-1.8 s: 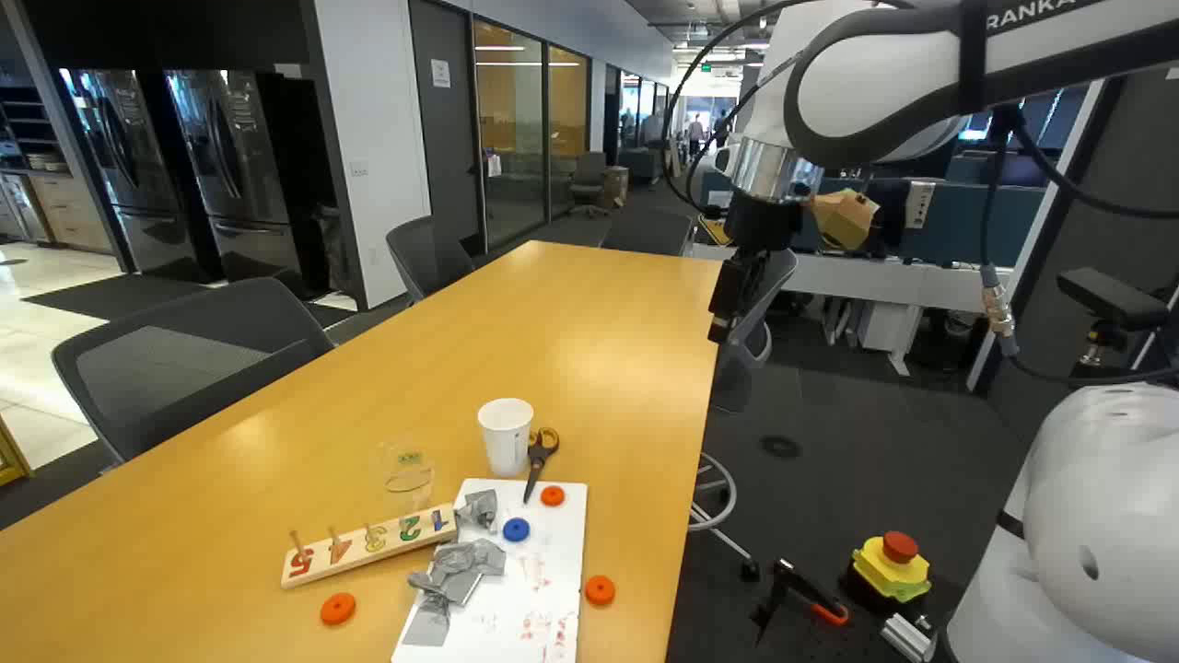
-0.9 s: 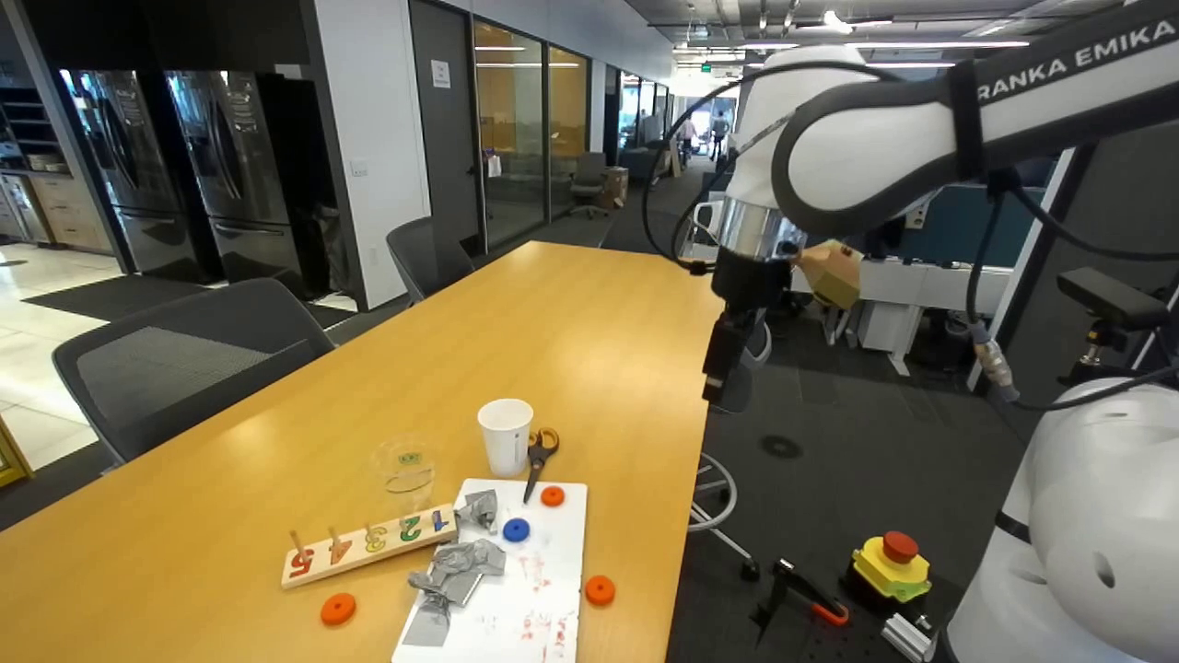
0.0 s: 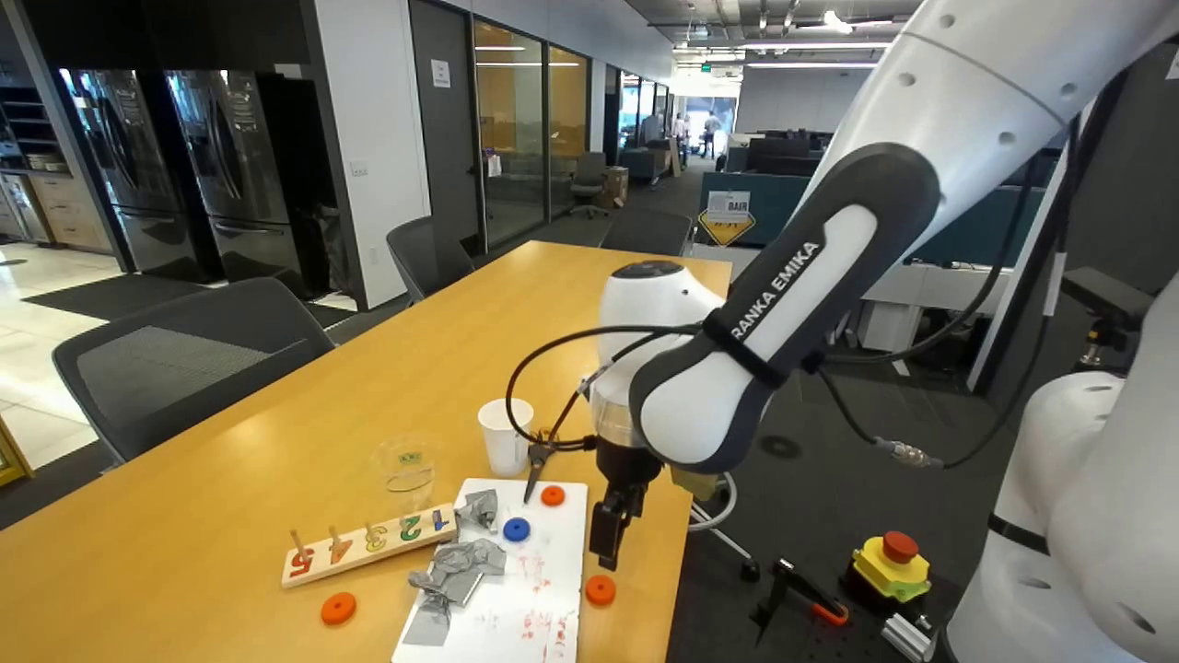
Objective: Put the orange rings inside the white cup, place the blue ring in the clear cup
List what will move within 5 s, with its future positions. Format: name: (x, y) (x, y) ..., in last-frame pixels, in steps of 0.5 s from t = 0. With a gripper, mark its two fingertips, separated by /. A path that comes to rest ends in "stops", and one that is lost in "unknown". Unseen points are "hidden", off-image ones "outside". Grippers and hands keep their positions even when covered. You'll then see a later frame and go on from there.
orange ring: (599, 589) (599, 589) (599, 589) (599, 589) (599, 589) (600, 584) (604, 556) (553, 473) (511, 416) (501, 414) hidden
gripper: (631, 512)/(608, 561) (629, 560)/(602, 609) (614, 564)/(585, 614) (608, 563)/(586, 615) (606, 565)/(591, 619) (603, 567)/(593, 600) (603, 548)/(597, 572) (553, 453)/(541, 474) (513, 399)/(496, 415) stops

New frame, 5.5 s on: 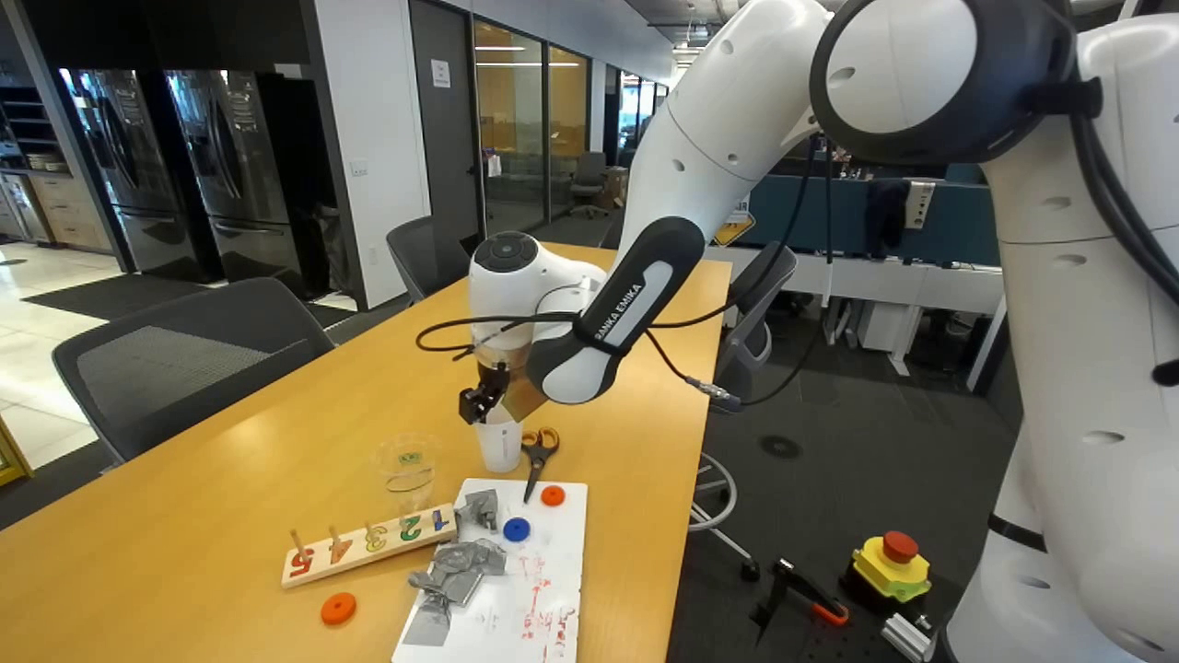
orange ring: (553, 495) (553, 495) (553, 495) (553, 495) (553, 495) (553, 495) (553, 495) (553, 495) (553, 495) (556, 489) (544, 447)
gripper: (519, 394)/(482, 422) (521, 393)/(481, 422) (526, 373)/(485, 402) (536, 395)/(498, 426) (564, 433)/(532, 466) (582, 457)/(551, 491) (575, 479)/(544, 513) (570, 480)/(538, 513) (566, 479)/(538, 505) (560, 483)/(545, 498) (547, 439)/(531, 452)

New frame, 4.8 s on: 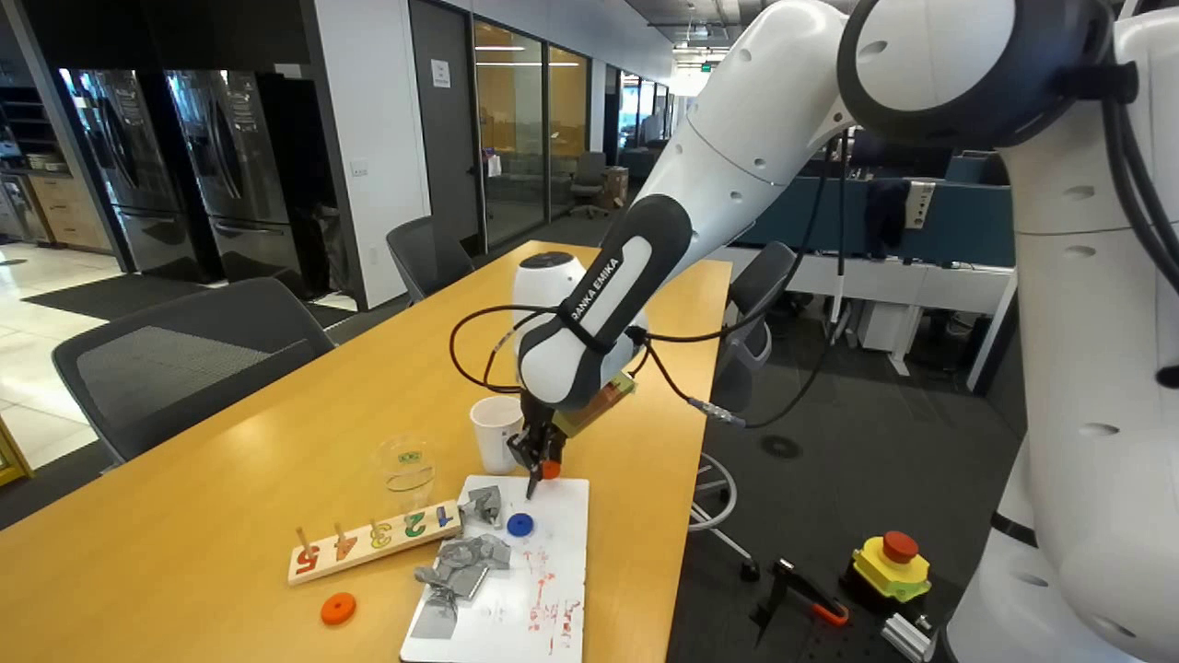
orange ring: (549, 468) (537, 419) (521, 400) hidden hidden hidden hidden hidden hidden hidden hidden
gripper: (554, 463)/(538, 476) (543, 411)/(526, 425) (527, 394)/(509, 406) (514, 398)/(496, 409) (518, 393)/(485, 413) (523, 396)/(478, 418) (550, 459)/(506, 490) (550, 506)/(509, 542) (539, 501)/(501, 538) (538, 493)/(501, 531) (531, 495)/(496, 528)

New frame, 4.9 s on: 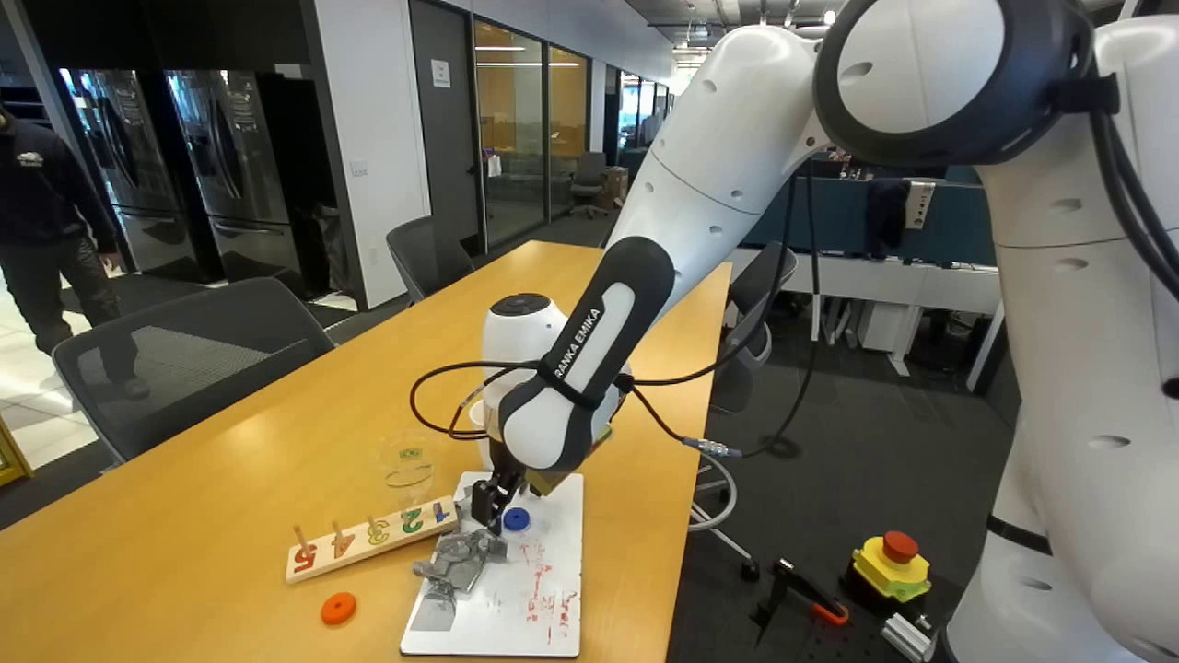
blue ring: (516, 519) (517, 514) (519, 509) (492, 477) (446, 429) (435, 452) (423, 475) (415, 494) stops
gripper: (534, 494)/(496, 530) (518, 503)/(498, 522) (522, 502)/(506, 518) (497, 462)/(480, 477) (451, 420)/(431, 433) (421, 420)/(399, 432) (408, 418)/(386, 429) (417, 412)/(373, 436) (392, 427)/(340, 460) (345, 500)/(286, 553) (352, 565)/(298, 633)

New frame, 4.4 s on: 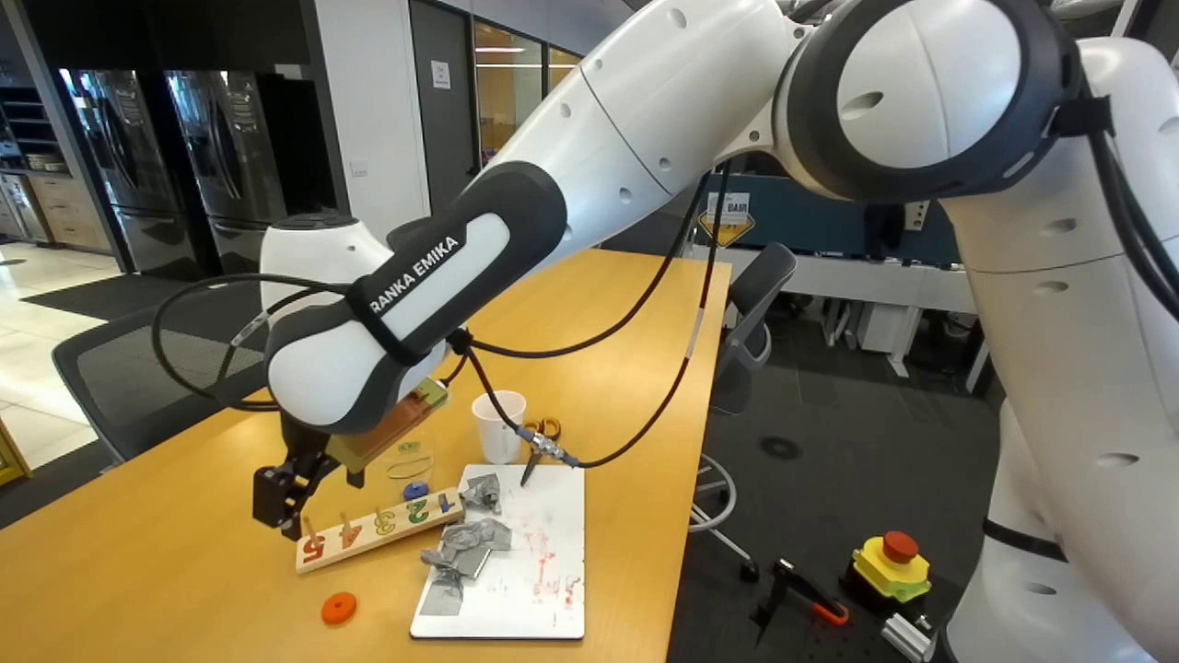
orange ring: (339, 608) (339, 608) (339, 608) (339, 608) (339, 608) (339, 608) (339, 608) (339, 608) (339, 605) (353, 585) (403, 506)
gripper: (353, 484)/(295, 532) (348, 555)/(291, 621) (358, 580)/(308, 648) (346, 570)/(295, 635) (357, 562)/(307, 625) (362, 560)/(311, 621) (367, 568)/(317, 628) (367, 569)/(317, 630) (359, 581)/(325, 622) (354, 580)/(332, 606) (382, 485)/(361, 506)

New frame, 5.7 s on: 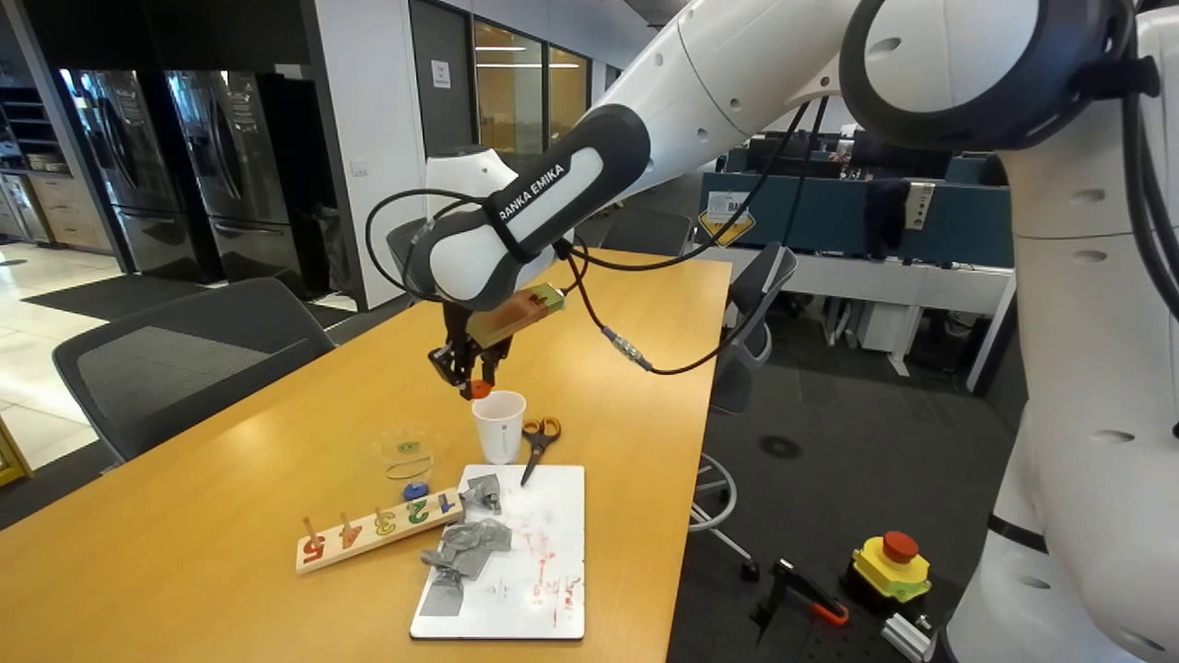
gripper: (488, 384)/(468, 395) (508, 396)/(489, 407) (514, 392)/(491, 404) (521, 382)/(476, 405) (534, 416)/(493, 451) (563, 518)/(529, 577) (571, 590)/outside (563, 624)/outside (563, 651)/outside outside outside

